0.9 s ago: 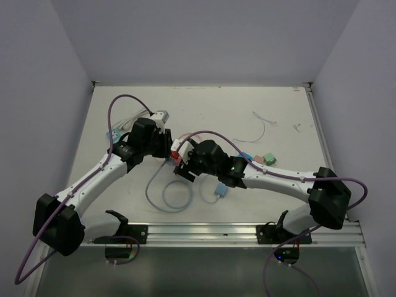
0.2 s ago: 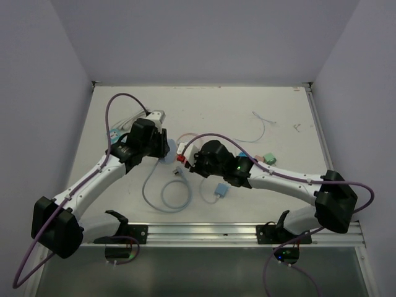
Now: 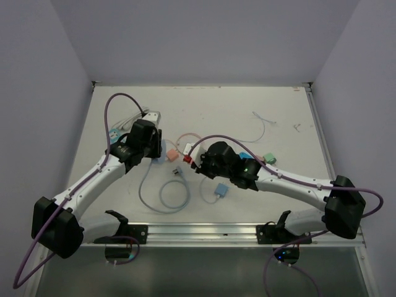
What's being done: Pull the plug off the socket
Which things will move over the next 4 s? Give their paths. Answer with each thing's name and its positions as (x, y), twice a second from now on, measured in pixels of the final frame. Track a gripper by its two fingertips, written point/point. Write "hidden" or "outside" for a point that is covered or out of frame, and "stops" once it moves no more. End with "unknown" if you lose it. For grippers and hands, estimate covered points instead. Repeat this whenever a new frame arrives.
round light-blue socket: (157, 152) (141, 156) (146, 154) (158, 150) (157, 151) (155, 155) stops
pink square plug: hidden (209, 155) (213, 156) (218, 156) (214, 155) stops
orange charger with pink cable: (172, 155) (172, 155) (176, 153) (185, 150) (189, 149) stops
robot's left gripper: (154, 148)/(161, 149) (142, 149)/(149, 148) (134, 160)/(139, 157) (154, 149)/(158, 146) (150, 151)/(154, 147) (141, 166)/(154, 155) (116, 133)/(136, 124) (65, 125)/(93, 113) (44, 142)/(70, 125)
robot's right gripper: (197, 167)/(198, 164) (207, 160)/(209, 158) (205, 161)/(207, 160) (217, 154)/(220, 154) (214, 153)/(227, 153) (228, 136)/(247, 135) (255, 127)/(280, 126) (297, 131)/(327, 134) (299, 135)/(328, 138)

